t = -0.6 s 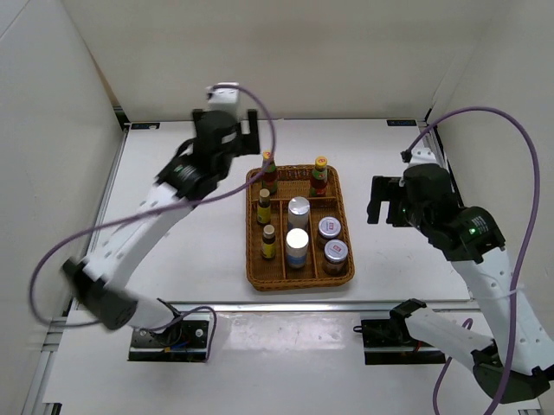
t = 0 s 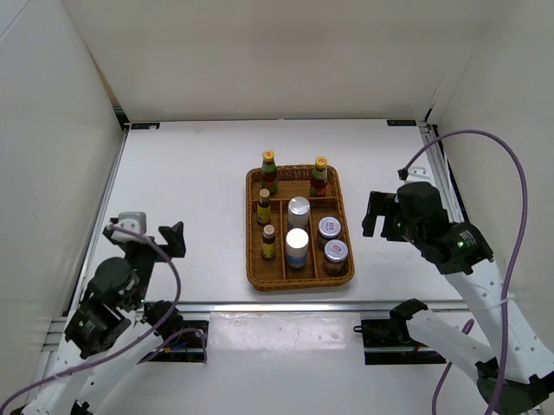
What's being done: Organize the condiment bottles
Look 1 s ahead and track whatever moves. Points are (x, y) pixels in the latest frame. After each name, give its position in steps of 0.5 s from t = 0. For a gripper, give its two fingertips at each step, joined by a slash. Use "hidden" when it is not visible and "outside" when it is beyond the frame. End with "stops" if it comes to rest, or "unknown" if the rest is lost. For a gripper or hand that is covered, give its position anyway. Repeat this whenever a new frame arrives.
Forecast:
robot's right gripper: (365, 222)/(399, 225) (372, 232)/(406, 234) (374, 229)/(408, 234)

